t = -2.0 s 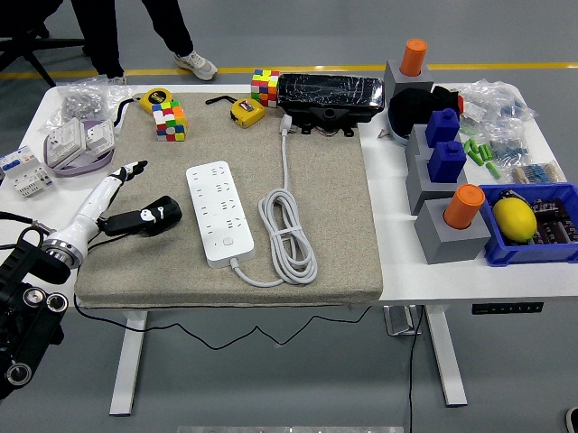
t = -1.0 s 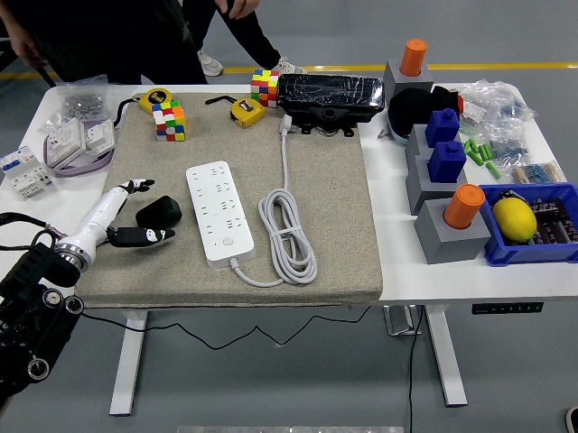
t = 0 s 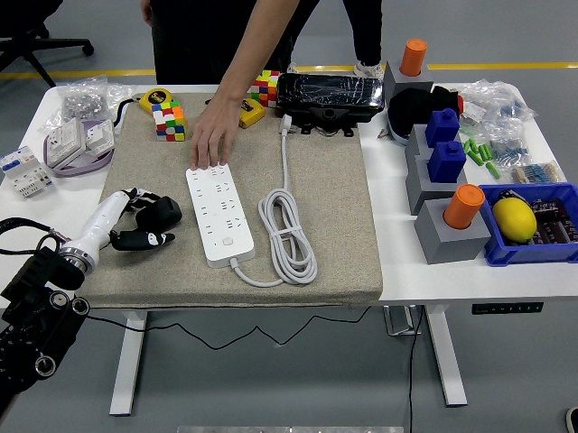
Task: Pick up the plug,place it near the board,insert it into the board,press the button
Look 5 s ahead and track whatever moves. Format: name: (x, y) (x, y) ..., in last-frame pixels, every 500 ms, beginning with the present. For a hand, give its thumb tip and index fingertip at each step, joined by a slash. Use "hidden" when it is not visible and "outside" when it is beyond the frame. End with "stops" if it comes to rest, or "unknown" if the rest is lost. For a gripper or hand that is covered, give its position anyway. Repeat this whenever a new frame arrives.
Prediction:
black power adapter plug: (159, 214) (159, 214) (159, 214) (159, 214) (159, 214) (158, 213) (160, 211) (160, 207) (163, 199) (179, 188) (195, 198)
white and black robot hand: (174, 237)/(160, 198) (174, 236)/(159, 198) (172, 234)/(158, 200) (172, 231)/(158, 200) (166, 231)/(157, 201) (165, 231)/(157, 201) (168, 228)/(159, 198) (167, 224)/(159, 194) (170, 216)/(162, 186) (184, 207)/(177, 173) (200, 216)/(195, 182)
human hand on the left: (152, 18)/(149, 25) (126, 17)/(123, 25) outside outside outside outside outside outside outside outside outside

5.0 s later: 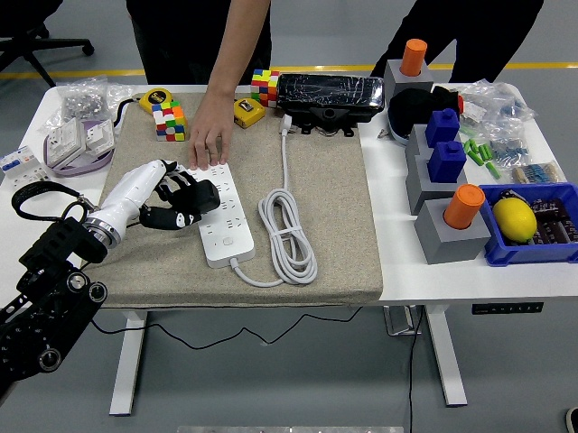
black power adapter plug: (195, 198) (193, 202) (191, 203) (189, 204) (188, 205) (187, 205) (187, 205) (187, 206) (186, 208) (185, 211) (184, 213)
white and black robot hand: (200, 216)/(195, 182) (198, 219)/(194, 187) (196, 219)/(192, 187) (193, 220)/(190, 188) (192, 221)/(189, 189) (191, 221)/(189, 189) (190, 222)/(189, 189) (191, 223)/(189, 190) (189, 225)/(189, 190) (189, 225)/(194, 188) (195, 220)/(202, 179)

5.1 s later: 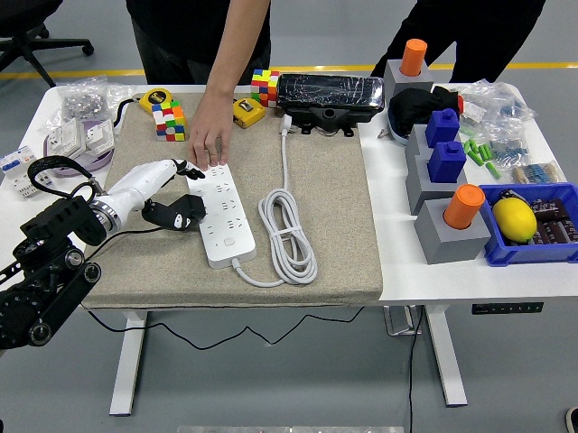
black power adapter plug: (184, 214) (184, 214) (184, 214) (184, 214) (184, 214) (184, 214) (184, 214) (185, 212) (188, 208) (195, 207) (198, 207)
white and black robot hand: (196, 219)/(204, 177) (200, 184)/(192, 146) (174, 145)/(151, 130) (173, 165)/(144, 158) (199, 201)/(173, 193) (205, 212)/(180, 205) (207, 213)/(184, 208) (213, 211)/(187, 205) (220, 207)/(192, 198) (234, 206)/(205, 193) (245, 207)/(216, 192)

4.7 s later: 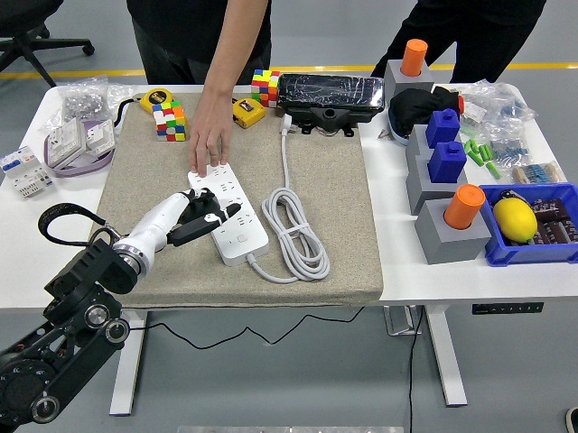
white and black robot hand: (240, 207)/(211, 192) (248, 207)/(220, 192) (256, 206)/(230, 190) (258, 196)/(232, 181) (252, 168)/(223, 134) (238, 187)/(236, 149) (232, 228)/(250, 196) (232, 255)/(250, 223) (231, 266)/(249, 234) (229, 267)/(246, 237) (228, 269)/(247, 239)
human hand on the left: outside outside outside outside outside (122, 21)/(116, 23) (112, 22)/(104, 26) (99, 23)/(89, 30) outside outside outside

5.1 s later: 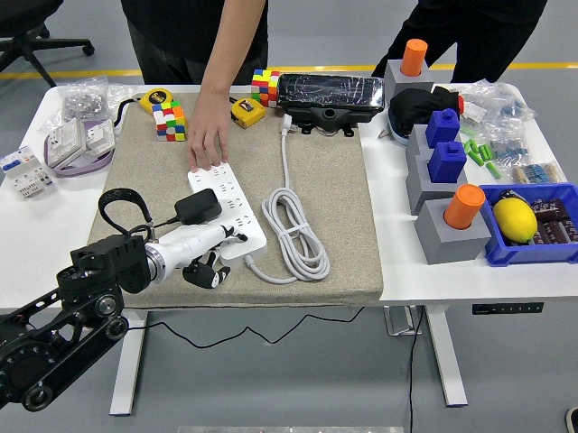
white and black robot hand: (228, 269)/(247, 239) (228, 268)/(247, 239) (227, 266)/(245, 239) (225, 263)/(243, 238) (225, 264)/(243, 239) (226, 259)/(245, 233) (240, 240)/(256, 215) (262, 236)/(260, 187) (267, 253)/(257, 187) (248, 266)/(254, 206) (221, 254)/(238, 233)

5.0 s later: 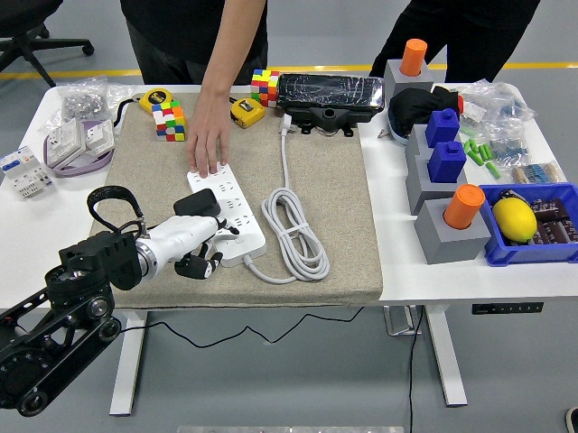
white and black robot hand: (221, 254)/(238, 233) (223, 257)/(241, 235) (222, 259)/(240, 238) (223, 258)/(240, 238) (224, 257)/(241, 238) (224, 258)/(241, 239) (225, 261)/(242, 240) (224, 260)/(242, 240) (233, 217)/(249, 192) (241, 216)/(232, 160) (236, 217)/(212, 157)

